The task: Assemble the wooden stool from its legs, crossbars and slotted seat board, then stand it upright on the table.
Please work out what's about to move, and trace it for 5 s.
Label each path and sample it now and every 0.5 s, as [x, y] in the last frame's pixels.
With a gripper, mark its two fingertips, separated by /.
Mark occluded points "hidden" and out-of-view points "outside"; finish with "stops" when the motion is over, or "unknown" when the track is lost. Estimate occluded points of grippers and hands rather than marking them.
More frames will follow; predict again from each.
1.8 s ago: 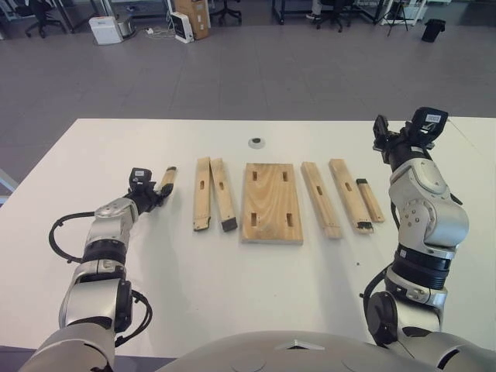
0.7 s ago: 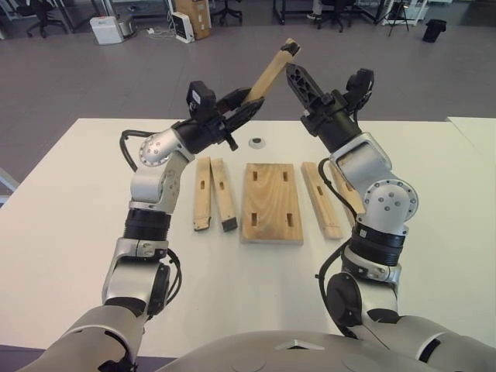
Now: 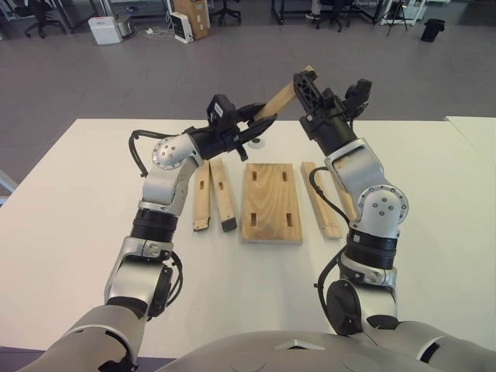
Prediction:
short wooden crossbar: [282, 98] [299, 122] [317, 146] [334, 170] [334, 173] [335, 175] [343, 175] [346, 168] [349, 133] [340, 99] [326, 84]
plain wooden leg: [321, 200] [322, 200] [323, 199] [325, 199] [325, 200] [327, 201] [333, 200] [334, 194] [325, 161] [289, 133] [264, 119]
left gripper: [267, 104]/[277, 115] [239, 111]/[252, 119] [212, 117]/[227, 123] [184, 124]/[201, 127] [183, 133]/[199, 135] [181, 139]/[197, 141] [178, 136]/[195, 138] [183, 136]/[199, 138] [205, 125]/[215, 124] [227, 94]/[235, 91] [237, 81]/[244, 77]
right gripper: [295, 74]/[308, 72] [309, 100]/[321, 98] [323, 127]/[333, 125] [336, 154]/[345, 151] [334, 159]/[343, 156] [332, 170]/[344, 167] [327, 200]/[350, 198] [324, 207]/[349, 206] [323, 181]/[345, 181] [308, 174]/[324, 166] [304, 169]/[316, 160]

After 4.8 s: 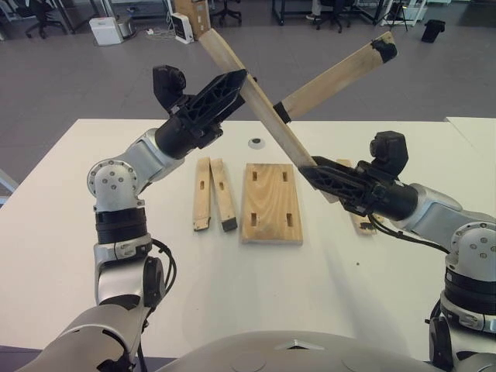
short wooden crossbar: [335, 79] [313, 92] [291, 105] [267, 176] [273, 187] [280, 193] [285, 197] stops
plain wooden leg: [268, 115] [257, 124] [246, 133] [225, 178] [231, 184] [238, 186] [244, 187] stops
black-tipped wooden leg: [222, 195] [222, 195] [222, 195] [222, 195] [222, 195] [222, 195] [222, 195] [222, 195] [222, 195] [215, 179] [262, 101]
black-tipped wooden leg: [201, 194] [201, 194] [201, 194] [201, 194] [201, 194] [201, 194] [201, 194] [201, 194] [199, 195] [189, 195] [187, 194]
left gripper: [240, 75]/[247, 71] [233, 89]/[240, 86] [226, 103]/[233, 102] [225, 151]/[227, 167] [233, 161]/[233, 180] [240, 175]/[240, 193] [235, 201]/[241, 216] [215, 195]/[235, 202] [216, 207]/[240, 211] [202, 194]/[221, 197] [219, 135]/[235, 145]
right gripper: [298, 169]/[312, 157] [311, 170]/[322, 164] [324, 170]/[332, 172] [333, 170]/[342, 172] [332, 170]/[341, 173] [332, 188]/[340, 191] [333, 188]/[341, 191] [328, 191]/[337, 194] [322, 195]/[331, 197] [334, 188]/[343, 190] [371, 90]/[357, 102]

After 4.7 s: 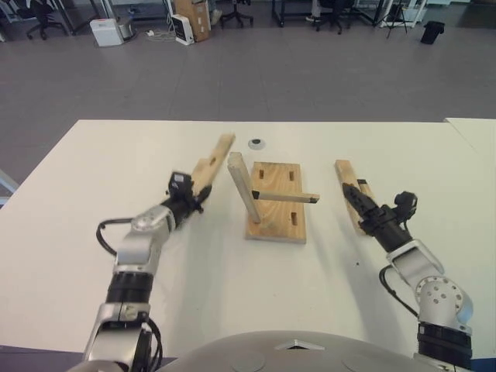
short wooden crossbar: [285, 197] [285, 197] [285, 197] [285, 197] [285, 197] [285, 196] [284, 195] [282, 194] [279, 191] stops
black-tipped wooden leg: [211, 168] [296, 56] [320, 73] [350, 113] [364, 171] [348, 188] [342, 183] [339, 188] [338, 190] [338, 177] [334, 176]
slotted wooden seat board: [277, 202] [277, 202] [277, 202] [277, 202] [277, 202] [276, 201] [275, 200] [274, 200] [272, 198] [271, 194] [268, 193]
left gripper: [195, 183]/[212, 186] [235, 104]/[251, 118] [250, 113]/[255, 125] [247, 113]/[250, 124] [234, 112]/[247, 125] [243, 120]/[259, 135] stops
right gripper: [343, 183]/[351, 185] [390, 28]/[360, 46] [376, 29]/[357, 41] [372, 72]/[369, 74] [370, 153]/[378, 143] [351, 176]/[355, 161] [340, 174]/[341, 157] [339, 178]/[340, 161] [343, 183]/[344, 167] [339, 170]/[340, 153] [332, 170]/[334, 152]

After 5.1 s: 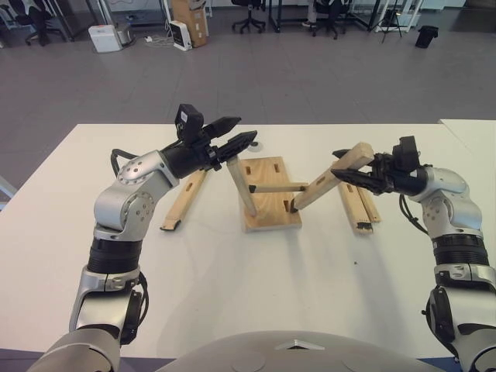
short wooden crossbar: [279, 188] [278, 183] [278, 179] [281, 179] [278, 178] [267, 174] [265, 172] [266, 171] [268, 168] stops
plain wooden leg: [242, 184] [241, 183] [242, 182] [244, 182] [242, 180] [229, 171] [228, 169] [229, 168] [231, 168] [233, 169] [235, 169]
black-tipped wooden leg: [332, 177] [331, 167] [329, 159] [327, 162] [337, 168] [327, 186] [328, 198] [329, 177] [329, 168] [324, 167] [321, 164]
slotted wooden seat board: [267, 193] [267, 192] [266, 191] [267, 191] [266, 190] [260, 185] [260, 184] stops
left gripper: [241, 118]/[257, 132] [241, 117]/[257, 130] [241, 116]/[257, 129] [241, 117]/[259, 129] [238, 116]/[255, 128] [224, 109]/[240, 123] [224, 106]/[238, 120] [225, 105]/[240, 118] [227, 105]/[242, 118] [232, 106]/[246, 120] [233, 106]/[248, 119]
right gripper: [330, 170]/[332, 153] [327, 158]/[330, 140] [322, 148]/[325, 130] [316, 152]/[315, 133] [327, 157]/[328, 139] [324, 172]/[330, 158] [328, 184]/[329, 169] [340, 171]/[339, 156] [340, 164]/[341, 149] [331, 165]/[332, 150] [326, 163]/[325, 147]

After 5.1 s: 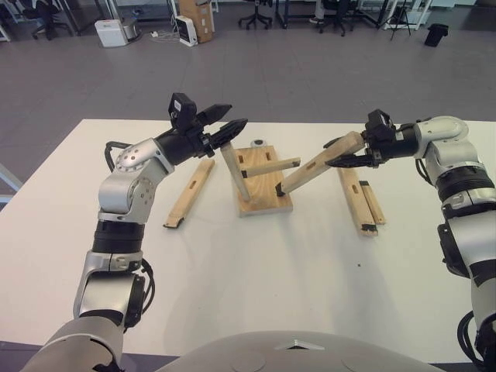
short wooden crossbar: [270, 167] [273, 167] [275, 168] [277, 169] [276, 169] [274, 170] [279, 170] [284, 170] [284, 171] [284, 171] [279, 171]
plain wooden leg: [235, 169] [238, 170] [239, 171] [240, 171] [239, 172] [236, 172] [242, 174] [247, 176] [248, 178] [249, 176] [245, 171]
black-tipped wooden leg: [320, 164] [319, 161] [318, 161] [317, 162] [313, 163] [308, 164] [313, 163] [317, 162] [317, 161] [317, 159] [314, 162]
left gripper: [233, 105]/[248, 119] [236, 106]/[252, 120] [237, 106]/[253, 120] [237, 107]/[253, 120] [236, 107]/[252, 120] [235, 108]/[250, 121] [243, 109]/[259, 122] [250, 110]/[267, 123] [254, 112]/[270, 125] [255, 109]/[272, 122] [250, 102]/[266, 115]
right gripper: [325, 163]/[324, 146] [324, 161]/[321, 145] [322, 161]/[319, 145] [320, 162]/[316, 146] [314, 163]/[311, 147] [308, 164]/[305, 147] [322, 95]/[334, 71] [323, 60]/[341, 39] [299, 119]/[300, 137] [369, 60]/[399, 54] [329, 105]/[355, 93]

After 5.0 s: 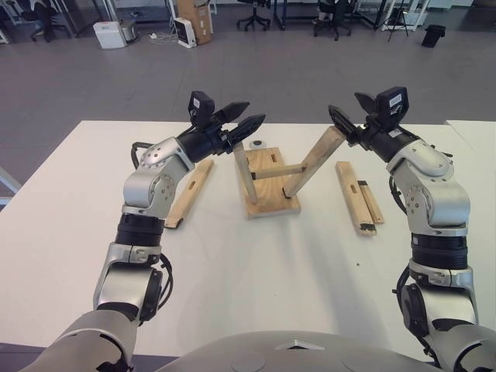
short wooden crossbar: [279, 171] [286, 169] [295, 162] [308, 156] [315, 152] [326, 164] [322, 152] [320, 146] [316, 143] [310, 136] [298, 133]
plain wooden leg: [245, 171] [252, 171] [274, 175] [303, 176] [316, 175] [339, 182] [351, 162] [347, 156] [344, 153] [339, 142] [327, 135]
black-tipped wooden leg: [314, 162] [320, 158] [323, 149] [320, 139] [319, 133] [325, 141] [303, 133] [301, 128] [298, 127] [288, 123] [273, 121]
slotted wooden seat board: [267, 183] [269, 182] [271, 184] [270, 187] [268, 187] [281, 197] [287, 203] [285, 198] [284, 196] [284, 193] [279, 191]
left gripper: [250, 102]/[266, 115] [259, 86]/[276, 100] [296, 118]/[313, 127] [275, 54]/[295, 57] [219, 124]/[235, 136] [243, 170]/[240, 188] [253, 238]/[243, 261] [225, 197]/[232, 213] [220, 176]/[229, 191] [243, 182]/[247, 200] [250, 200]/[251, 222]
right gripper: [329, 105]/[355, 93] [331, 68]/[351, 66] [347, 54]/[361, 56] [375, 63]/[387, 68] [335, 184]/[358, 177] [298, 233]/[315, 220] [300, 224]/[318, 212] [302, 216]/[320, 203] [299, 216]/[315, 202] stops

